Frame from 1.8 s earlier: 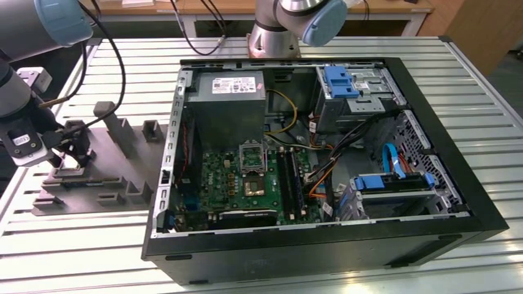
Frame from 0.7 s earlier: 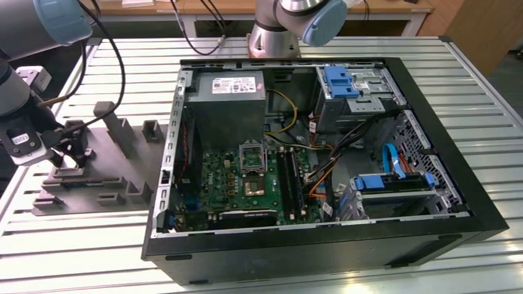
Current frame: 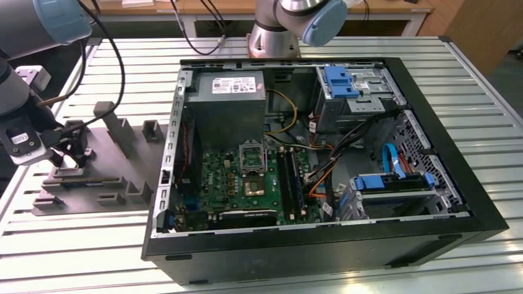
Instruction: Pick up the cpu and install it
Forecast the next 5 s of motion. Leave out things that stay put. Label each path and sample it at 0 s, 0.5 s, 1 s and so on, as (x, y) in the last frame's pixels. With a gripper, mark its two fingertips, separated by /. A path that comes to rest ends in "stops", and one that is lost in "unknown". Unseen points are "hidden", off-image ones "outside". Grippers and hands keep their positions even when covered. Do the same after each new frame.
square CPU chip: (70, 169) (70, 169) (70, 168) (70, 168) (69, 168) (68, 167) (66, 165) (64, 164) (63, 162) stops
gripper: (85, 171)/(64, 173) (84, 171)/(64, 173) (84, 171)/(63, 173) (83, 171)/(64, 172) (83, 170)/(64, 172) (82, 169)/(63, 171) (81, 168)/(61, 170) (79, 167)/(60, 168) (78, 166)/(59, 167) (77, 165)/(57, 166) (75, 163)/(55, 164)

